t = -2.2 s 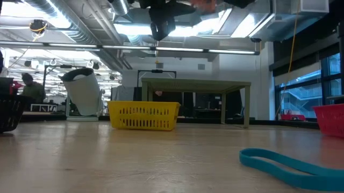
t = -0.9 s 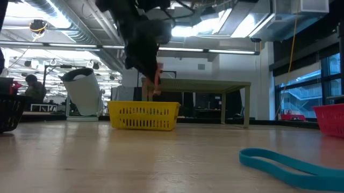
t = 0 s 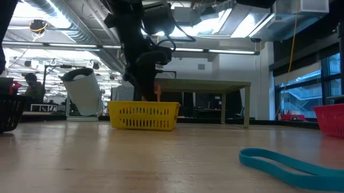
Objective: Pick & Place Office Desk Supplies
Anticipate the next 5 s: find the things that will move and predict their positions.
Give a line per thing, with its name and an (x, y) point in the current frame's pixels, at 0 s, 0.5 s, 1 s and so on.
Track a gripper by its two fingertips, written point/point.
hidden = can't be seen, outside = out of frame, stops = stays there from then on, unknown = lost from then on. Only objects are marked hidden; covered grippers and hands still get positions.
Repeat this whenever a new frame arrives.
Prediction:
orange plastic clip: (153, 95) (152, 118) stops
blue rubber band: (298, 169) (298, 169) (298, 169) (298, 169) (299, 168) (301, 164) (301, 155) (234, 36) (185, 61) (162, 75) (156, 85)
left gripper: (150, 103)/(155, 102) (147, 102)/(156, 104) outside outside outside outside outside (114, 52)/(118, 50) (110, 39)/(115, 38) (110, 31)/(114, 31) (109, 29)/(113, 28)
right gripper: outside outside outside outside (265, 148)/(276, 151) (268, 154)/(275, 157) (280, 136)/(286, 139) (226, 34)/(230, 36) (184, 51)/(187, 52) (161, 67)/(164, 69) (154, 75)/(157, 77)

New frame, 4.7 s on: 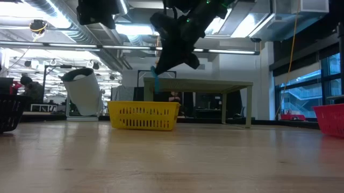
blue rubber band: (155, 80) (156, 87) hidden hidden hidden hidden hidden hidden hidden hidden hidden
left gripper: (111, 29)/(114, 28) (109, 29)/(113, 28) (108, 29)/(112, 27) (104, 26)/(109, 24) outside outside outside outside outside outside outside
right gripper: (154, 73)/(157, 75) (154, 76)/(158, 78) (163, 67)/(171, 75) (220, 39)/(226, 53) outside outside outside outside outside outside (200, 63)/(204, 65)

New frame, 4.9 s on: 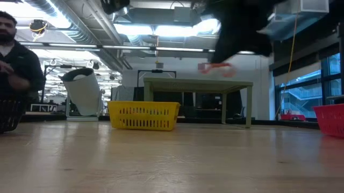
orange plastic clip: (219, 69) (172, 67) (161, 83) (157, 88) (159, 89) hidden hidden hidden hidden hidden hidden
red plastic basket: (333, 120) (333, 120) (333, 120) (333, 120) (333, 120) (333, 120) (333, 120) (333, 120) (333, 120) (334, 120) (335, 113)
right gripper: (211, 63)/(215, 65) (169, 63)/(173, 64) (158, 77)/(161, 79) (153, 84)/(157, 86) (154, 83)/(159, 86) (153, 77)/(161, 83) outside outside outside outside outside

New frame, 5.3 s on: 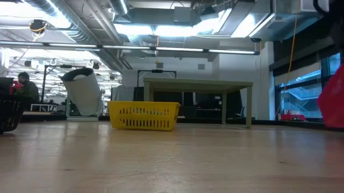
red plastic basket: (336, 100) (301, 80) (266, 59) (241, 54) (230, 69) (227, 69) (224, 69) stops
right gripper: outside outside outside (250, 58)/(253, 60) (241, 75)/(243, 77) (237, 75)/(239, 77) (233, 75)/(235, 77) (233, 74)/(235, 76) (232, 73)/(235, 76) (228, 61)/(233, 64) (227, 53)/(233, 57)

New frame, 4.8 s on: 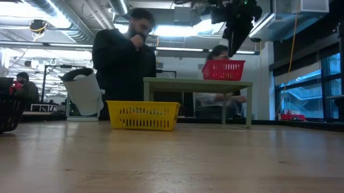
yellow plastic basket: (144, 115) (144, 115) (144, 115) (144, 115) (145, 115) (148, 115) (149, 115) (151, 115) (155, 109) (152, 96) (143, 37)
right gripper: (225, 54)/(231, 57) (211, 31)/(221, 37) (194, 29)/(209, 34) (177, 58)/(195, 62) (172, 83)/(189, 87) (177, 103)/(190, 107) (179, 116)/(188, 121) (177, 121)/(183, 124) (177, 119)/(180, 122) (178, 108)/(181, 110) (155, 45)/(159, 47)

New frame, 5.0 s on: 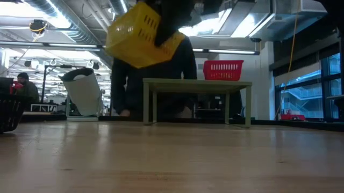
yellow plastic basket: (143, 37) (160, 50) (178, 63) (184, 65) (187, 65) (189, 66) (190, 66) stops
right gripper: (155, 45)/(159, 47) (164, 55)/(167, 57) (177, 68)/(179, 69) (182, 69)/(185, 70) (185, 69)/(188, 71) (188, 70)/(190, 71) (188, 69)/(191, 71) (188, 66)/(191, 71) (188, 65)/(191, 69) (189, 47)/(192, 50) (190, 28)/(192, 31)

